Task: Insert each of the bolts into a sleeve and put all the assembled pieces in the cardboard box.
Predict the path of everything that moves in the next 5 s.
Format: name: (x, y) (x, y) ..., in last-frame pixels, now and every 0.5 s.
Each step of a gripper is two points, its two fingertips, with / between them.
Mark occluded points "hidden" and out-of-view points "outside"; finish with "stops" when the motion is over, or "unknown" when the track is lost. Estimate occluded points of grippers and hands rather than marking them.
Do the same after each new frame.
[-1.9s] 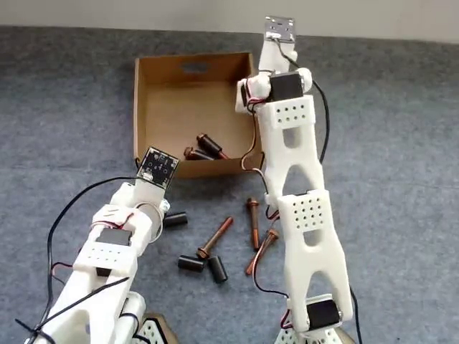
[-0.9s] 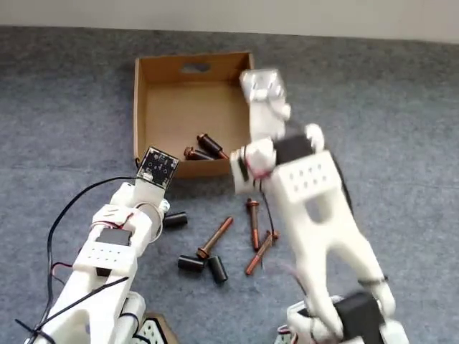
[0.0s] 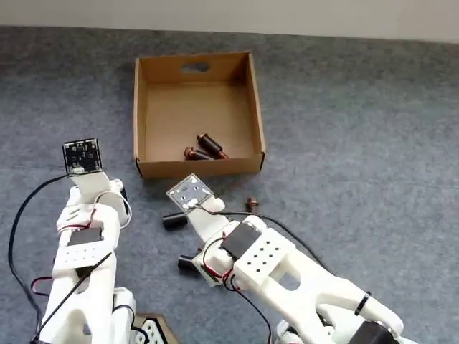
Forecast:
black sleeve: hidden hidden hidden hidden (297, 254) hidden hidden (320, 212) stops
left gripper: (100, 209)/(108, 207) (83, 214)/(90, 210) (82, 215)/(88, 211) (82, 215)/(88, 211) (82, 215)/(88, 211) (90, 212)/(97, 209) (100, 208)/(108, 207) (147, 215)/(156, 220) (182, 233)/(195, 249) (199, 237)/(212, 252) (204, 241)/(212, 249)
right gripper: (213, 267)/(232, 255) (209, 272)/(227, 262) (212, 272)/(224, 266) (289, 245)/(303, 242) (293, 251)/(308, 250) (301, 240)/(315, 239) (314, 223)/(329, 222) (313, 211)/(328, 213) stops

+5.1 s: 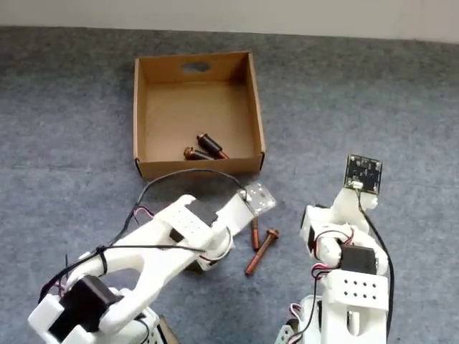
copper bolt: hidden hidden (148, 215) (113, 225) (113, 229) (111, 227) (110, 223) (109, 217) (108, 211) (111, 199) (114, 190)
left gripper: (205, 242)/(212, 248) (177, 224)/(182, 231) (137, 215)/(140, 223) (101, 225)/(104, 232) (97, 224)/(105, 245) (91, 227)/(101, 239) (89, 224)/(100, 232) (87, 220)/(100, 226) (86, 215)/(100, 219) (87, 200)/(101, 203) (88, 188)/(102, 188)

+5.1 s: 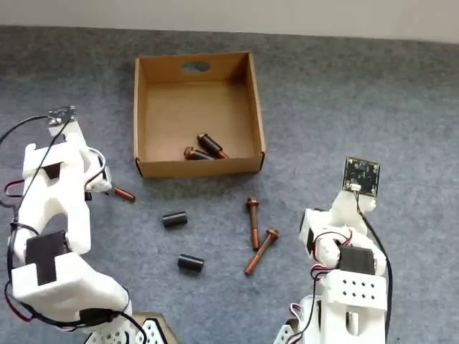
black sleeve: (321, 217) (321, 217) (321, 217) (321, 217) (321, 217) (321, 217) (321, 217) (316, 216) (286, 205) (256, 176) (252, 176)
copper bolt: (114, 190) (114, 190) (108, 196) (93, 210) (84, 219) (85, 217) (90, 213) hidden hidden hidden hidden
left gripper: (88, 189)/(103, 187) (90, 186)/(104, 183) (88, 189)/(102, 186) (82, 200)/(94, 200) (79, 208)/(90, 210) (80, 205)/(90, 207) (88, 201)/(96, 204) (89, 201)/(97, 203) (89, 185)/(98, 187) (128, 161)/(138, 164) (193, 135)/(205, 140)
right gripper: (314, 216)/(329, 218) (314, 216)/(329, 218) (314, 216)/(329, 218) (314, 216)/(329, 218) (314, 216)/(329, 218) (314, 216)/(329, 218) (314, 216)/(329, 218) (308, 215)/(324, 216) (276, 205)/(294, 202) (246, 176)/(265, 171) (241, 177)/(260, 171)

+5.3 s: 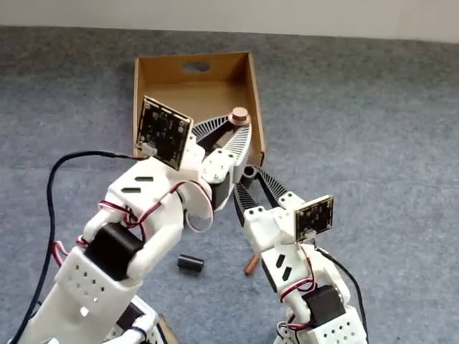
copper bolt: (239, 131) (244, 134) (249, 130) (260, 145) (255, 142) (249, 139) (250, 144) (253, 148) (246, 166) (246, 174) (246, 181)
left gripper: (232, 120)/(246, 126) (238, 122)/(252, 128) (244, 118)/(258, 124) (255, 133)/(269, 139) (250, 130)/(264, 137) (242, 127)/(256, 134) (244, 132)/(257, 138) (248, 138)/(261, 144) (240, 156)/(253, 163) (213, 153)/(237, 161) (184, 156)/(215, 164)

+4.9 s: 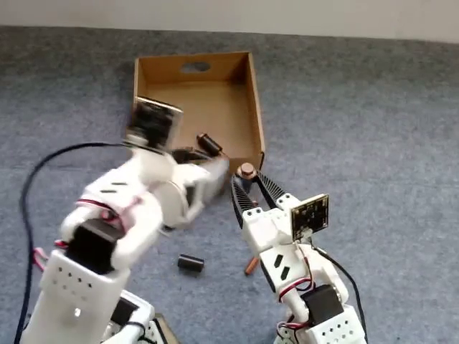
black sleeve: (245, 180) (249, 180) (252, 180) (240, 150) (222, 110) hidden hidden hidden hidden (236, 142) (231, 145)
copper bolt: (245, 181) (249, 182) (252, 182) (240, 152) (222, 112) hidden hidden hidden hidden (236, 144) (232, 147)
left gripper: (192, 150)/(224, 160) (150, 179)/(175, 183) (108, 207)/(125, 205) (91, 219)/(106, 215) (92, 219)/(107, 215) (95, 219)/(110, 215) stops
right gripper: (236, 180)/(255, 174) (239, 180)/(259, 175) (241, 180)/(262, 175) (230, 151)/(250, 147) (215, 115)/(234, 111) (222, 126)/(239, 123) (230, 138)/(245, 135) (228, 143)/(244, 140) (242, 136)/(261, 133) (262, 129)/(280, 128) (260, 135)/(277, 138)

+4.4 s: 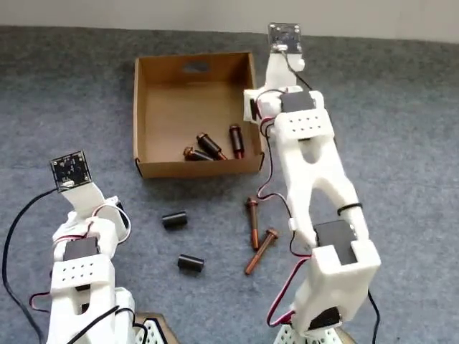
left gripper: (98, 219)/(113, 216) (98, 219)/(113, 216) (98, 219)/(113, 216) (98, 219)/(113, 216) (95, 221)/(110, 216) (86, 225)/(100, 219) (77, 229)/(89, 221) (72, 232)/(83, 223) (68, 233)/(79, 223) stops
right gripper: (263, 127)/(281, 125) (260, 133)/(278, 135) (259, 138)/(274, 143) (262, 139)/(279, 142) (264, 149)/(280, 149) (237, 198)/(251, 190) (211, 248)/(223, 231) (196, 272)/(205, 252) (190, 272)/(197, 255) stops

